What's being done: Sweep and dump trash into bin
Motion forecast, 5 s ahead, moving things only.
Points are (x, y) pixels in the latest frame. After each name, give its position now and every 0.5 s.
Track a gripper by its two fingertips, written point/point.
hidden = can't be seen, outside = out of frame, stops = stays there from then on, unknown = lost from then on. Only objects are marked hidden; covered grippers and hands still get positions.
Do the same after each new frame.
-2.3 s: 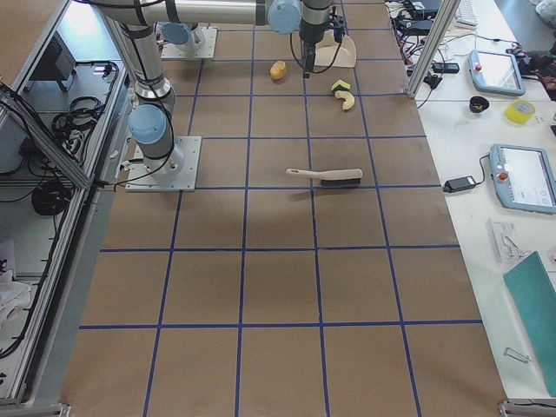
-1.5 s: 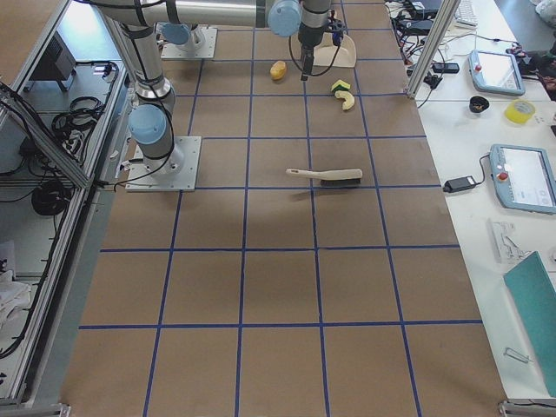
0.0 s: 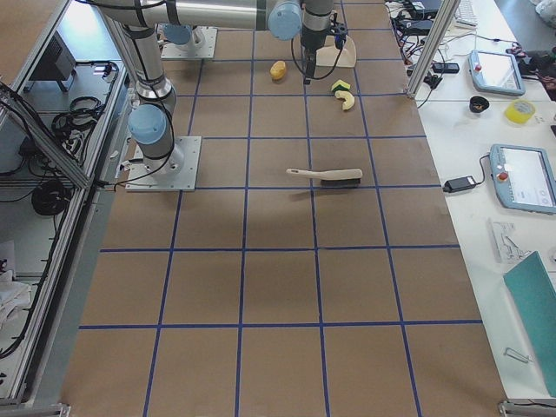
robot's left gripper: outside/(308, 3) outside/(326, 1) outside/(343, 2) (330, 3)/(349, 5) (329, 6)/(347, 7) (328, 12)/(345, 12) (326, 17)/(342, 18) (325, 20)/(341, 22) (327, 23)/(339, 24) (330, 24)/(336, 24) (334, 21)/(341, 20)
robot's right gripper: (307, 68)/(307, 85) (311, 78)/(312, 95) (314, 121)/(315, 138) (305, 149)/(306, 167) (304, 162)/(305, 181) (305, 169)/(307, 188) (304, 169)/(306, 188) (298, 169)/(301, 187) (299, 169)/(302, 187) (300, 170)/(302, 185) (300, 174)/(301, 182)

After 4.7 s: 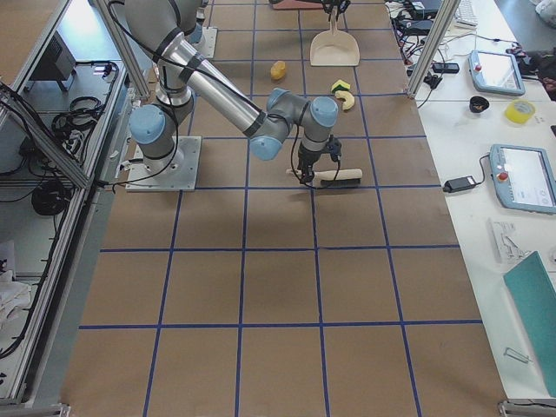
beige hand brush with black bristles: (330, 176) (330, 175) (332, 158) (334, 139) (337, 121) (334, 112) (331, 104) (329, 98) (329, 94) (329, 90) (329, 88)
beige dustpan: (334, 46) (345, 48) (344, 54) (340, 60) (337, 67) (337, 68) (338, 68) (337, 69) (336, 71) stops
yellow-green sponge: (341, 86) (341, 86) (341, 86) (341, 86) (341, 86) (342, 84) (344, 82) (346, 80) (345, 78) stops
pale yellow curved peel: (346, 99) (346, 99) (346, 99) (346, 99) (346, 99) (345, 96) (345, 93) (344, 90) (343, 87) (341, 83) (340, 81)
robot's left gripper: (331, 22)/(337, 22) (336, 23)/(342, 23) (335, 33)/(341, 34) (330, 37)/(337, 38) (330, 39)/(336, 39) (331, 38)/(337, 39) (332, 39)/(338, 39) (332, 40)/(338, 40) (331, 44)/(338, 45) (329, 50)/(335, 51) (332, 44)/(339, 44)
robot's right gripper: (300, 171)/(302, 184) (300, 175)/(301, 181) (305, 167)/(306, 173) (313, 144)/(313, 149) (310, 117)/(310, 122) (309, 106)/(310, 110) (308, 103)/(308, 107) (302, 93)/(302, 97) (297, 82)/(297, 86) (299, 82)/(299, 86) (302, 85)/(302, 90)

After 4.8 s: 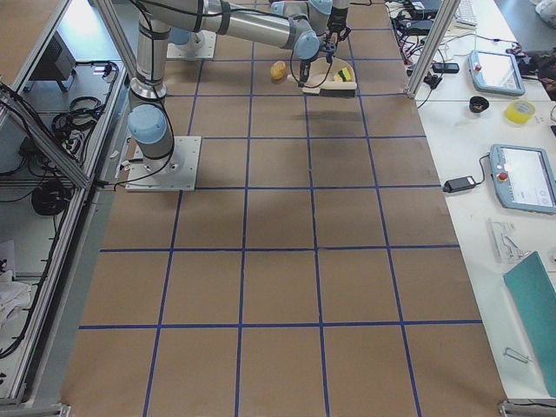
beige hand brush with black bristles: (328, 88) (329, 88) (330, 88) (330, 89) (322, 90) (313, 87) (295, 85) (274, 84) (268, 77) (269, 73) (271, 70)
beige dustpan: (333, 74) hidden hidden hidden (280, 35) (284, 43) (285, 49) (283, 53) (282, 56) stops
yellow-green sponge: (345, 75) hidden hidden hidden hidden hidden hidden (296, 53) (296, 55) stops
pale yellow curved peel: (340, 81) hidden hidden hidden hidden hidden hidden (289, 60) stops
orange potato-shaped lump: (278, 70) (278, 70) (278, 70) (278, 70) (278, 70) (278, 70) (278, 70) (278, 70) (280, 69) (277, 65) (272, 60)
robot's left gripper: (330, 49)/(336, 49) (335, 31)/(342, 32) (327, 15)/(333, 16) (308, 11)/(314, 12) (291, 14)/(297, 15) (287, 22)/(293, 22) (289, 22)/(295, 22) (281, 29)/(287, 30) (278, 32)/(285, 32) stops
robot's right gripper: (301, 84)/(301, 88) (302, 88)/(302, 93) (301, 86)/(301, 91) (301, 84)/(301, 89) (293, 85)/(293, 90) (284, 81)/(283, 85) (261, 75)/(261, 79) (246, 76)/(245, 79) (243, 69)/(241, 73) (245, 60)/(244, 64) (247, 53)/(246, 57)

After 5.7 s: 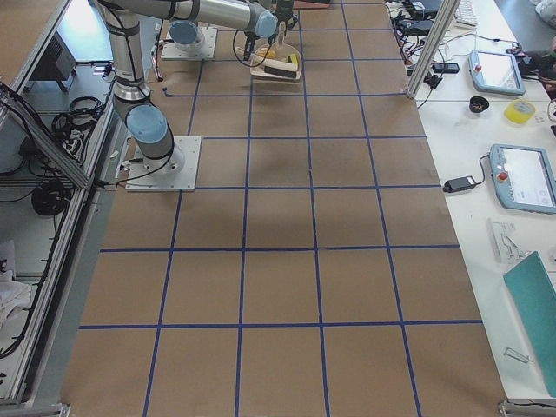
beige hand brush with black bristles: (273, 66) (289, 76) (303, 90) (314, 113) (324, 136) (332, 155) (336, 165) (339, 172) (339, 174) stops
beige dustpan: (277, 61) (289, 45) (297, 35) hidden hidden hidden hidden hidden hidden hidden hidden
yellow-green sponge: (293, 60) (304, 45) (311, 36) hidden hidden hidden hidden hidden hidden hidden hidden
robot's left gripper: (279, 36)/(286, 37) (283, 27)/(290, 29) (298, 9)/(304, 10) outside outside outside outside outside outside outside outside
robot's right gripper: (248, 57)/(247, 61) (256, 58)/(255, 62) (276, 84)/(276, 88) (290, 113)/(290, 118) (294, 137)/(295, 142) (301, 153)/(301, 158) (308, 168)/(309, 173) (309, 170)/(309, 175) (309, 171)/(309, 177) (310, 173)/(310, 178) (312, 171)/(313, 181)

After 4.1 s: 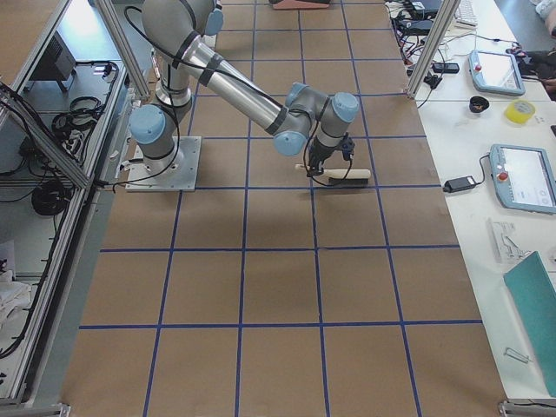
robot's right gripper: (309, 172)/(309, 177) (310, 173)/(311, 179) (313, 170)/(313, 182) (316, 166)/(317, 182) (317, 145)/(317, 165) (311, 109)/(313, 129) (310, 85)/(315, 104) (308, 71)/(312, 90) (309, 74)/(311, 93) (308, 68)/(310, 86) (308, 68)/(309, 85)

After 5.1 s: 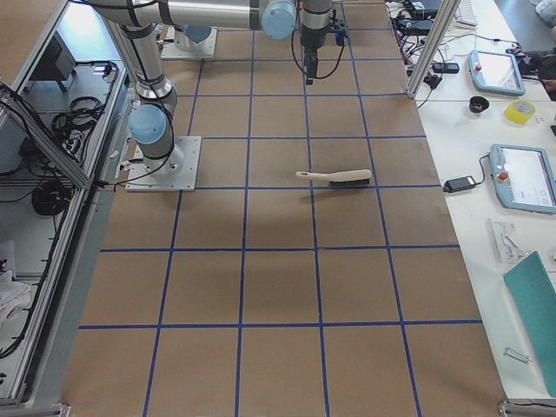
beige dustpan: hidden hidden hidden (338, 34) (334, 39) (330, 43) stops
robot's left gripper: outside outside (336, 6)/(342, 7) (333, 12)/(339, 13) (331, 15)/(336, 16) (326, 20)/(332, 20) (325, 21)/(331, 22) (322, 19)/(334, 20) (326, 10)/(343, 10) outside outside

